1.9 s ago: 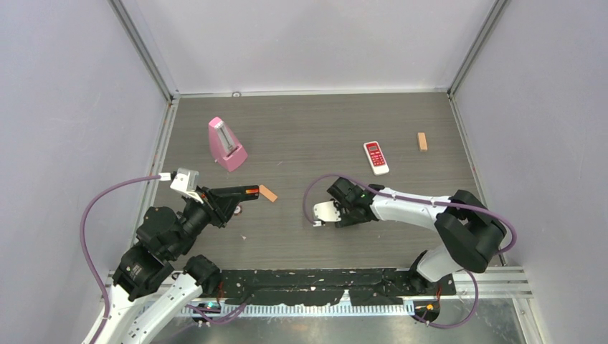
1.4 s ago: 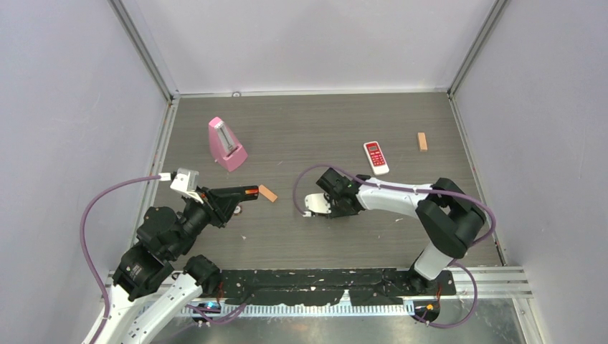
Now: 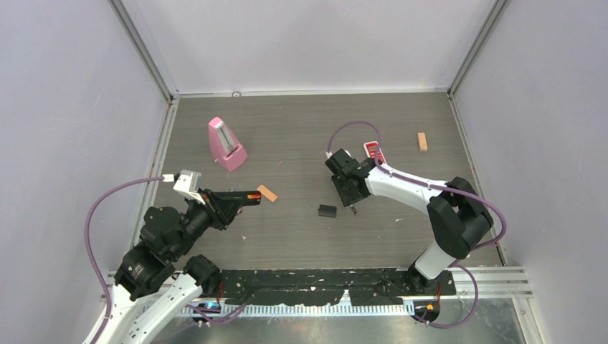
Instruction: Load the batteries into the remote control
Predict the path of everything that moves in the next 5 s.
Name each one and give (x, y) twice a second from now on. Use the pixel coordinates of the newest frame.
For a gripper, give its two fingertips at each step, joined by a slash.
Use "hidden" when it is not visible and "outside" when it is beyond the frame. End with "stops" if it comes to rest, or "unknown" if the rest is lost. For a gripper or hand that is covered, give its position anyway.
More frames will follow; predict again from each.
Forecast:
black remote control: (237, 199) (241, 200) (248, 203) (273, 210) (284, 213) stops
small battery: (353, 209) (353, 209) (353, 209) (338, 199) (315, 208) hidden hidden hidden hidden (305, 220) (307, 218)
robot's left gripper: (239, 197)/(243, 197) (243, 199)/(247, 200) (250, 202)/(254, 203) (281, 213)/(283, 213) (289, 211)/(290, 210) stops
robot's right gripper: (349, 203)/(356, 199) (351, 206)/(358, 204) (352, 205)/(354, 205) (332, 190)/(334, 189) (308, 212)/(309, 210) (300, 217)/(301, 215) (299, 218)/(300, 216) (300, 220)/(301, 218) (302, 223)/(303, 220) (301, 225)/(304, 216) (307, 221)/(327, 196)

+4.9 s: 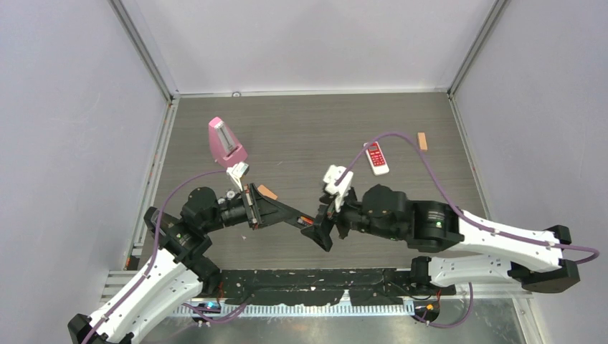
black remote control: (288, 214) (289, 206) (289, 206) (285, 208) (285, 209) (284, 210) (284, 211) (282, 214) (276, 218) (268, 215) (268, 213)
small battery: (307, 220) (308, 211) hidden hidden hidden (303, 215) (304, 216) (302, 218) (294, 222) (283, 218) (283, 216)
robot's left gripper: (290, 214)/(291, 213) (292, 206)/(292, 205) (291, 206)/(292, 205) (289, 207)/(289, 207) (288, 209)/(289, 209) (288, 210)/(288, 209) (287, 209)/(287, 208) (282, 212)/(283, 211) (277, 219)/(279, 218) (268, 214)/(271, 212) (267, 212)/(270, 210)
robot's right gripper: (302, 229)/(319, 200) (310, 213)/(333, 206) (300, 209)/(319, 211) (293, 210)/(310, 215) (295, 217)/(304, 220) (298, 217)/(302, 219) (298, 217)/(309, 220) (320, 213)/(333, 214) (327, 198)/(352, 186) (327, 220)/(340, 200) (332, 217)/(341, 197)

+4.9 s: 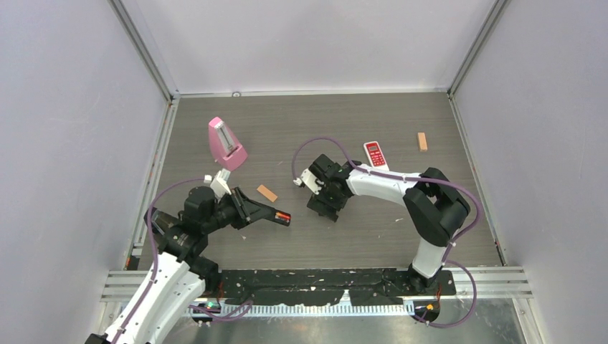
black battery cover: hidden (327, 211) (315, 213) (301, 216) hidden hidden hidden hidden hidden hidden hidden
robot's right gripper: (332, 217)/(342, 197) (330, 215)/(334, 205) (329, 214)/(334, 205) (311, 212)/(316, 199) (291, 228)/(296, 215) stops

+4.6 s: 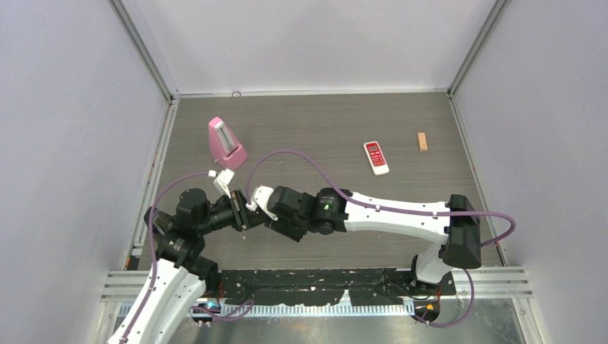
black remote control: (268, 214) (269, 214) (271, 214) (274, 213) (277, 211) (274, 209) (272, 207) (268, 202) (264, 201) (266, 214) (266, 228)
black battery cover: hidden hidden hidden hidden (294, 217) (291, 213) (290, 210) (286, 205) (282, 204) (283, 219) (283, 236)
robot's left gripper: (271, 215)/(273, 215) (274, 215)/(275, 214) (278, 216)/(279, 215) (279, 216)/(279, 215) (277, 210)/(277, 208) (273, 206)/(272, 204) (272, 205)/(271, 203) (269, 201)/(268, 199) (266, 196)/(264, 195) (267, 207)/(267, 207) (268, 223)/(268, 226)
robot's right gripper: (287, 231)/(292, 219) (289, 231)/(295, 218) (278, 229)/(285, 213) (278, 228)/(292, 202) (304, 202)/(325, 193) (293, 207)/(301, 208) (284, 209)/(288, 210) (279, 204)/(281, 205) (274, 199)/(276, 200) (290, 215)/(299, 208) (285, 244)/(290, 221)

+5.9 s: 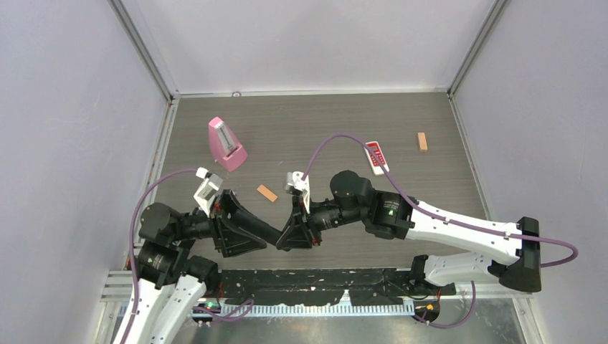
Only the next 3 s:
black remote control: (260, 228) (303, 177) hidden hidden (352, 168) stops
black battery cover: (277, 239) (314, 192) hidden hidden hidden hidden (357, 180)
robot's left gripper: (268, 226)/(266, 241) (235, 205)/(258, 204) (232, 208)/(254, 206) (233, 209)/(255, 207) (233, 218)/(256, 211) (222, 219)/(245, 214) (199, 218)/(224, 221)
robot's right gripper: (277, 245)/(277, 240) (316, 192)/(319, 190) (360, 184)/(363, 182) (361, 178)/(364, 176) (347, 182)/(362, 172) (365, 161)/(388, 157) (462, 183)/(492, 187)

